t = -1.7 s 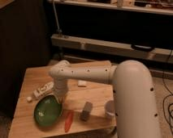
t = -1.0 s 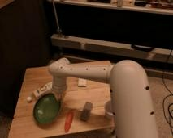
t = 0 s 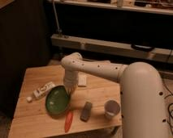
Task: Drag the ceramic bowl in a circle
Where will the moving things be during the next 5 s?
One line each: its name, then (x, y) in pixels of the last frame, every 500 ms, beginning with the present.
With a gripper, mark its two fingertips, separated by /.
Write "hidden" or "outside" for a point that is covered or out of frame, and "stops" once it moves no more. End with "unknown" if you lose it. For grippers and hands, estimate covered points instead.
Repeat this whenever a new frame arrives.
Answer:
green ceramic bowl: (58, 100) (57, 101) (55, 102) (54, 103) (53, 103) (52, 104) (51, 105) (50, 106) (52, 107) (53, 108) (54, 109)
orange toy carrot: (69, 121) (69, 122) (69, 122) (69, 123) (69, 123) (69, 124) (69, 125) (70, 125) (70, 125) stops
robot's right gripper: (73, 93)/(66, 95) (75, 96)/(74, 96) (76, 104)/(75, 104) (69, 110)/(67, 111) (59, 106)/(58, 107) (57, 98)/(56, 98) (64, 98)/(63, 99) (61, 98)/(60, 98) (67, 94)/(66, 95) (68, 96)/(67, 97) (68, 98)/(67, 98)

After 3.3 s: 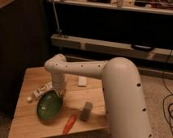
green ceramic bowl: (50, 105) (51, 106) (52, 107) (53, 108) (54, 109) (55, 110) (57, 111) (58, 112) (59, 113) (60, 114) (61, 115)
orange toy carrot: (69, 125) (70, 125) (70, 126) (70, 126) (70, 127) (71, 127) (71, 127) (71, 128) (71, 128) stops
robot's right gripper: (62, 97)/(61, 97) (65, 97)/(64, 97) (68, 96)/(67, 96) (70, 97)/(69, 97) (63, 101)/(62, 101) (61, 100)/(60, 101) (63, 97)/(62, 98) (65, 97)/(64, 97) (69, 97)/(68, 98) (77, 102)/(76, 102) (73, 106)/(72, 107)

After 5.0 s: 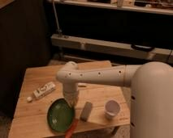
green ceramic bowl: (61, 115) (62, 114) (62, 112) (63, 111) (64, 110) (64, 108) (65, 107) (66, 106) (67, 104) (67, 103) (68, 102)
robot's right gripper: (73, 106)/(72, 107) (61, 105)/(60, 105) (61, 107)/(60, 108) (53, 106)/(52, 107) (53, 107)/(52, 108) (56, 102)/(55, 103) (61, 100)/(60, 101) (60, 99)/(59, 99) (66, 89)/(65, 89) (77, 93)/(76, 93) (81, 95)/(79, 96)

